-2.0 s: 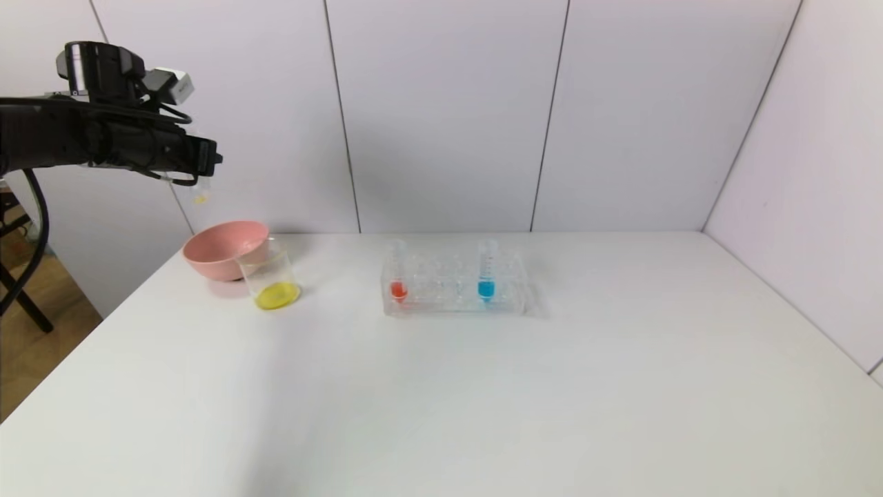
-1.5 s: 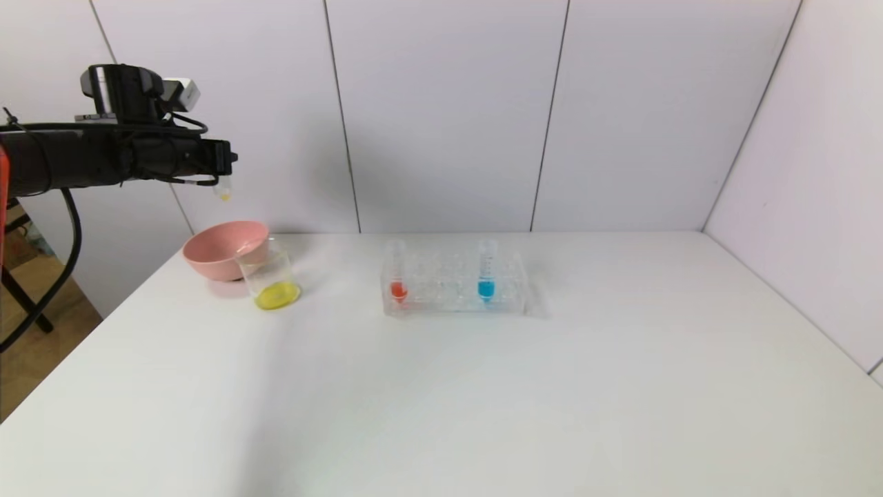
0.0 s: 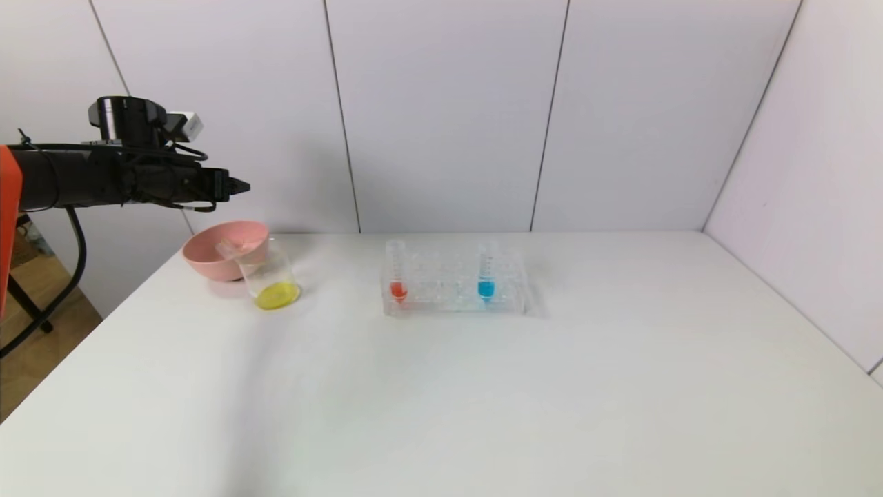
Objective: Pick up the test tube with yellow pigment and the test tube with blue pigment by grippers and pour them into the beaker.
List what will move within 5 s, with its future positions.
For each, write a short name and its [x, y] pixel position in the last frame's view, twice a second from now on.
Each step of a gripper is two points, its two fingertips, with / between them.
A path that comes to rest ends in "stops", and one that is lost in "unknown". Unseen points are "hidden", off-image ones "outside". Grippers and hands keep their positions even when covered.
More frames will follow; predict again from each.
robot's left gripper: [199, 177]/[241, 178] [170, 130]/[230, 133] [160, 107]/[232, 111] [122, 139]/[218, 147] [129, 185]/[232, 172] [239, 234]/[325, 220] [320, 246]/[395, 238] [387, 243]/[458, 241] [427, 253]/[494, 257] [446, 260]/[509, 266] [454, 256]/[514, 261]

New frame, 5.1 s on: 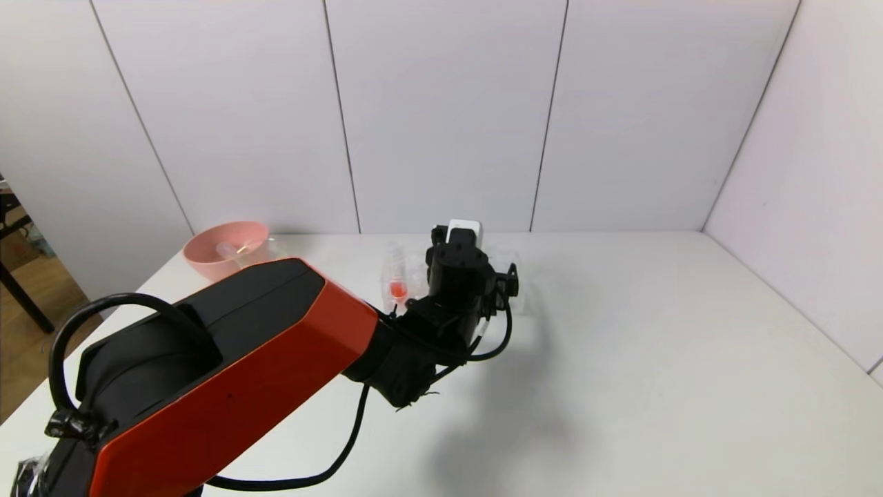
test tube with blue pigment: [487, 272] hidden hidden hidden hidden hidden hidden hidden [333, 229] [274, 233] [194, 238]
robot's left gripper: [455, 256]/[514, 261] [452, 252]/[509, 256] [466, 253]/[496, 255] [474, 254]/[487, 255] [471, 243]/[485, 244] [474, 223]/[489, 224] [476, 212]/[491, 214] [440, 212]/[456, 214] [346, 208]/[362, 209] [250, 226]/[266, 225] [175, 229]/[191, 227]

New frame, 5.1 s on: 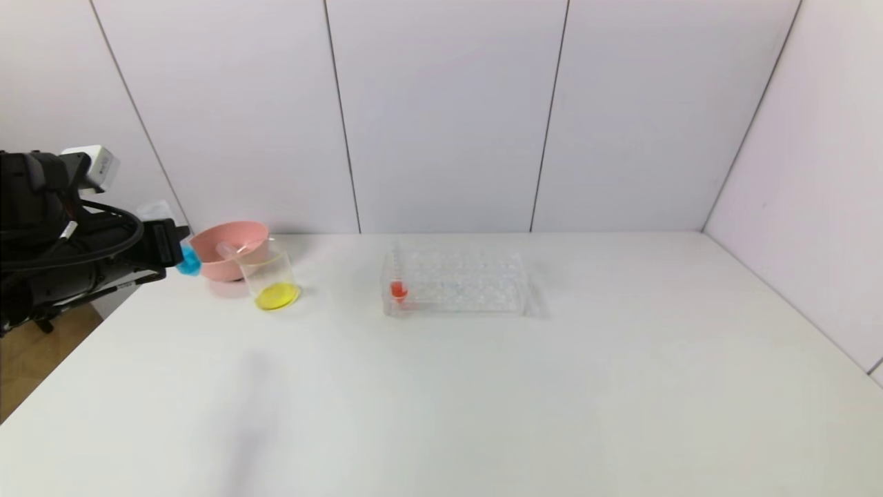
test tube with blue pigment: [172, 239] [155, 234] [148, 237] [167, 232] [182, 236] [182, 235] [181, 233] [186, 233] [196, 235] stops
robot's left gripper: [158, 225]/[174, 223] [142, 220]/[160, 218] [138, 225]/[154, 224] [158, 218]/[173, 220] [174, 222]/[188, 225] [175, 218]/[187, 224] [175, 212]/[184, 222] [194, 217]/[201, 228] [203, 220]/[208, 231] [200, 225]/[204, 236] [198, 225]/[201, 236]

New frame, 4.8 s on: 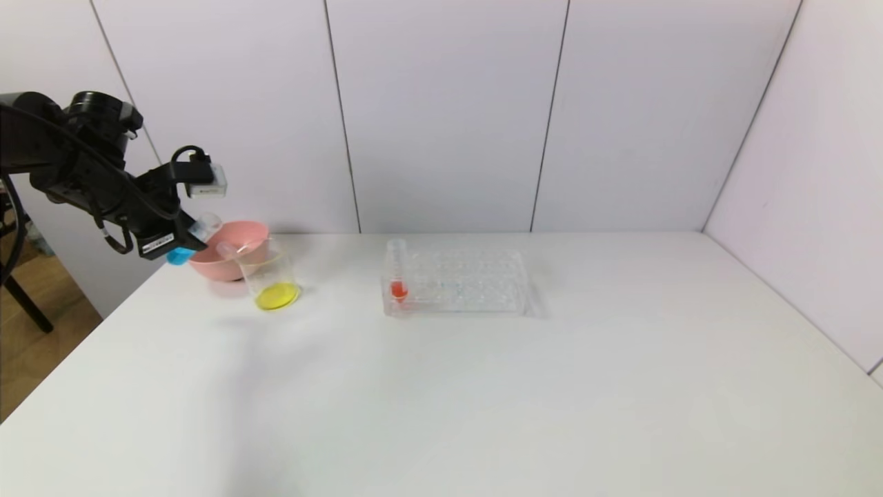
test tube with blue pigment: [195, 240] [198, 240] [207, 237] [209, 235] [211, 232] [211, 232] [213, 234] [218, 236] [221, 235] [226, 232] [228, 232]

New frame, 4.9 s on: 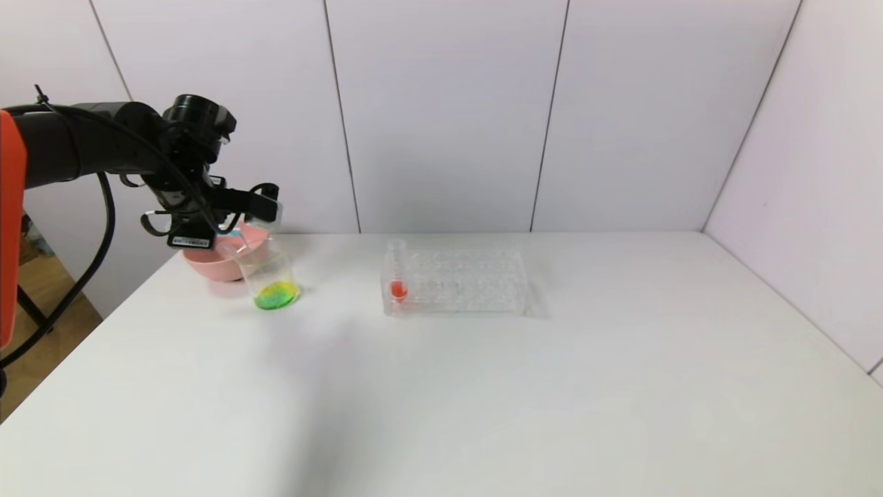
test tube with blue pigment: [228, 232] [230, 232] [231, 231] [232, 231] [233, 231] [235, 228] [238, 226] [238, 221] [219, 206] [196, 154] [204, 181]
robot's left gripper: [209, 214]/[207, 227] [210, 214]/[208, 227] [210, 213]/[208, 226] [211, 213]/[209, 226] [211, 214]/[209, 227] [210, 213]/[208, 226] [209, 213]/[207, 226] [221, 202]/[219, 215] [209, 190]/[215, 202] [186, 127]/[200, 134] [190, 162]/[204, 164]

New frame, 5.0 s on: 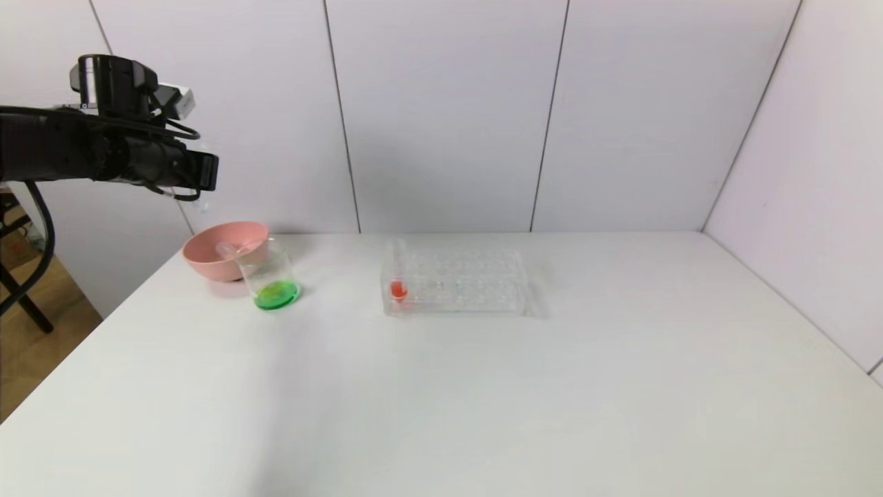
test tube with blue pigment: [204, 181] [200, 209] [210, 222] [216, 231] [222, 239] [216, 245] stops
robot's left gripper: [190, 162]/[204, 164] [183, 187]/[197, 187] [192, 193]/[206, 193] [193, 200]/[208, 200] [177, 198]/[223, 196] [155, 182]/[216, 178] [85, 145]/[163, 139] outside/[9, 97] outside outside outside/[5, 455]

